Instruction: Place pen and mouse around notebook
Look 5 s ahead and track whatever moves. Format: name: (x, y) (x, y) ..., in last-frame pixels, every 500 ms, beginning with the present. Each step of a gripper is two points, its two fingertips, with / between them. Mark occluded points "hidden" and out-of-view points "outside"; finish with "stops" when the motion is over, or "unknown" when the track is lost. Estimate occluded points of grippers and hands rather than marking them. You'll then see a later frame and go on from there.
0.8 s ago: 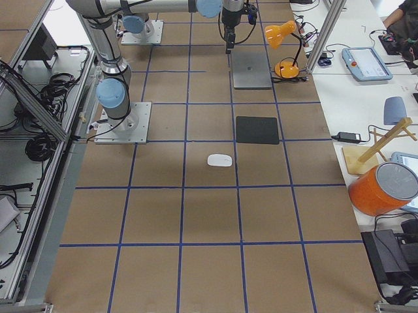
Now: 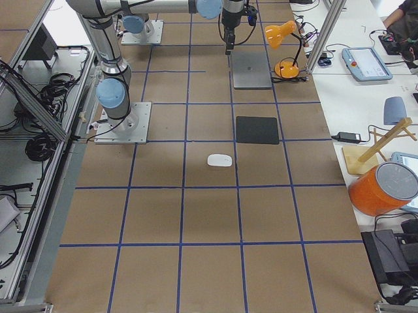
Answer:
white computer mouse: (219, 160) (219, 160) (219, 160) (219, 160) (219, 160) (219, 160) (225, 156) (232, 149) (248, 131) (257, 126) (257, 127)
pink pen: hidden hidden (209, 12) (209, 12) (209, 12) (209, 12) (209, 11) (210, 9) (213, 11) (217, 23) (215, 42)
left gripper: outside outside outside outside (209, 13)/(209, 9) (209, 15)/(209, 10) (209, 13)/(209, 9) (210, 11)/(210, 8) (214, 12)/(212, 10) (218, 24)/(215, 22) (216, 42)/(213, 41)
right gripper: (228, 55)/(228, 48) (226, 94)/(227, 86) (224, 133)/(226, 124) (226, 157)/(228, 147) (227, 168)/(229, 158) (221, 170)/(223, 159) (226, 164)/(227, 153) (233, 156)/(233, 145) (249, 137)/(248, 127) (258, 128)/(257, 118) (253, 111)/(253, 102)

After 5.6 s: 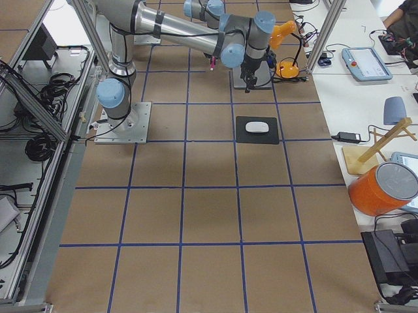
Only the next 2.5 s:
left gripper: (214, 63)/(210, 62) (215, 61)/(209, 60) (219, 55)/(209, 53) (223, 49)/(209, 46) outside outside
right gripper: (247, 93)/(248, 83) (239, 77)/(241, 69) (234, 66)/(235, 58) (229, 55)/(230, 48) stops

